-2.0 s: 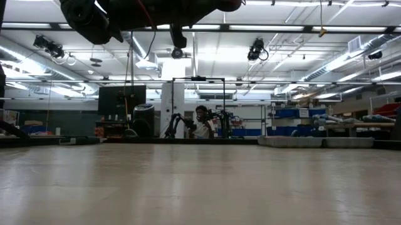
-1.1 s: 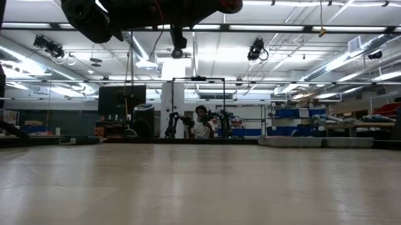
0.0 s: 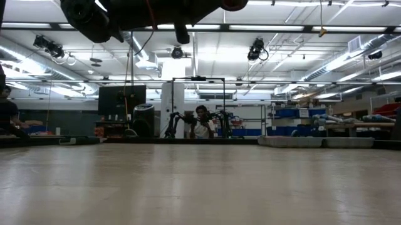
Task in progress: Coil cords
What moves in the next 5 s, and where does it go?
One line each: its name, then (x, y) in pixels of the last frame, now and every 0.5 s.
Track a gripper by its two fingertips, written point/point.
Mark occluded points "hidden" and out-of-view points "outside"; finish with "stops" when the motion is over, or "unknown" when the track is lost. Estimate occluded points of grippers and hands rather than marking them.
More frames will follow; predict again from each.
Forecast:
black wire spool: (232, 1) (233, 2) (230, 3) (228, 3) (226, 5) (226, 8) (225, 10) (225, 13) (226, 15) (227, 18) (226, 21)
thin red wire: (154, 22) (160, 13) (165, 12) (170, 12) (173, 13) (170, 16) (168, 19) (169, 22) (172, 24) (174, 26) (176, 28)
robot's left gripper: outside (225, 1)/(225, 1) (226, 6)/(226, 5) (223, 6)/(223, 6) (217, 2)/(217, 2) (216, 3)/(216, 2) (217, 9)/(217, 9) (216, 17)/(217, 17) stops
robot's right gripper: outside outside outside outside outside (231, 19)/(231, 19) (234, 16)/(234, 14) outside outside outside outside

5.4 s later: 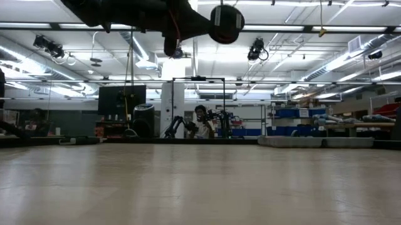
black wire spool: (226, 24) (228, 23) (229, 23) (229, 23) (230, 22) (230, 22) (230, 19) (230, 13) (231, 7) (228, 4) (226, 2)
thin red wire: (177, 30) (179, 29) (180, 29) (179, 26) (176, 22) (173, 17) (176, 16) (182, 16) (189, 16) (184, 12) (177, 7)
robot's left gripper: (216, 27)/(216, 27) (218, 29)/(219, 29) (219, 27)/(219, 26) (219, 27)/(219, 26) (219, 28)/(219, 28) (219, 28)/(219, 27) (221, 16)/(221, 16) (221, 8)/(221, 7) (221, 8)/(221, 7) (222, 1)/(222, 1) outside
robot's right gripper: outside outside outside outside outside outside outside (251, 14)/(251, 14) (212, 1)/(212, 1) outside outside

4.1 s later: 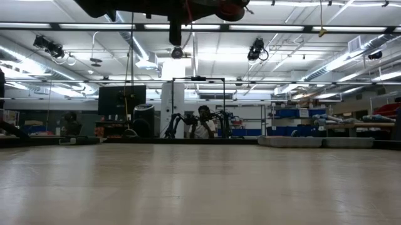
black wire spool: (231, 6) (228, 4) (225, 1) stops
thin red wire: (190, 16) (183, 11) (176, 6) (171, 5) (171, 9) (210, 7) (211, 15) (202, 26) (182, 15) (191, 24) (184, 11)
robot's left gripper: (221, 7)/(221, 7) outside outside outside outside (213, 1)/(213, 1) (214, 1)/(214, 1) (214, 2)/(214, 1) outside stops

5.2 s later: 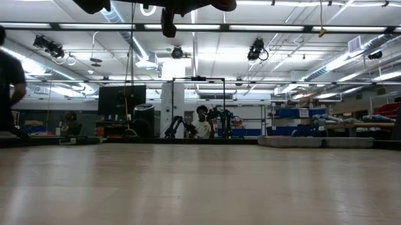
thin red wire: (188, 7) (196, 5) hidden (252, 5) (250, 16) (251, 28) (268, 38) (282, 45) (281, 42) (278, 44) (274, 49)
robot's right gripper: outside outside outside (208, 11)/(208, 12) (233, 0)/(232, 7) outside outside (286, 23)/(287, 23) (277, 29)/(278, 30) (293, 24)/(293, 24) (296, 25)/(295, 27)

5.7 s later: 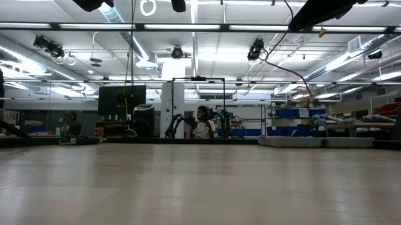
black wire spool: hidden hidden hidden hidden hidden hidden (244, 4) (245, 15) (246, 26) (244, 47) (243, 43)
thin red wire: (268, 55) (266, 55) (263, 52) (257, 41) (264, 48) (281, 68) (291, 82) (292, 85) (294, 89) (290, 98) (295, 103)
robot's left gripper: outside outside outside outside outside outside outside outside (244, 17)/(244, 16) (235, 50)/(235, 49) (235, 45)/(235, 45)
robot's right gripper: (292, 26)/(291, 28) (285, 23)/(285, 25) (283, 21)/(283, 22) (272, 21)/(272, 21) (247, 36)/(247, 36) (309, 59)/(308, 60) outside outside outside (257, 31)/(257, 33) (251, 41)/(251, 43)

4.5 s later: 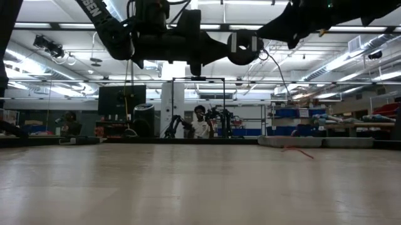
black wire spool: (244, 47) (243, 43) (245, 46) (244, 47) (245, 53) (244, 42) (242, 19) (238, 4) (232, 0) hidden hidden
thin red wire: (290, 98) (295, 103) (291, 108) (293, 108) (295, 108) (292, 103) (285, 95) (268, 86) (251, 78) (213, 76) (219, 79)
robot's left gripper: (235, 50)/(235, 49) (235, 45)/(235, 45) (237, 49)/(237, 49) (237, 47)/(237, 47) (237, 49)/(237, 49) (232, 50)/(233, 44) (225, 39)/(225, 31) (227, 30)/(228, 22) (228, 22)/(230, 13) (228, 26)/(230, 17) (227, 37)/(227, 36)
robot's right gripper: (257, 31)/(257, 33) (251, 41)/(251, 43) (249, 38)/(248, 41) (244, 40)/(244, 43) (239, 46)/(239, 46) (240, 46)/(240, 46) (239, 17)/(239, 17) outside outside outside outside

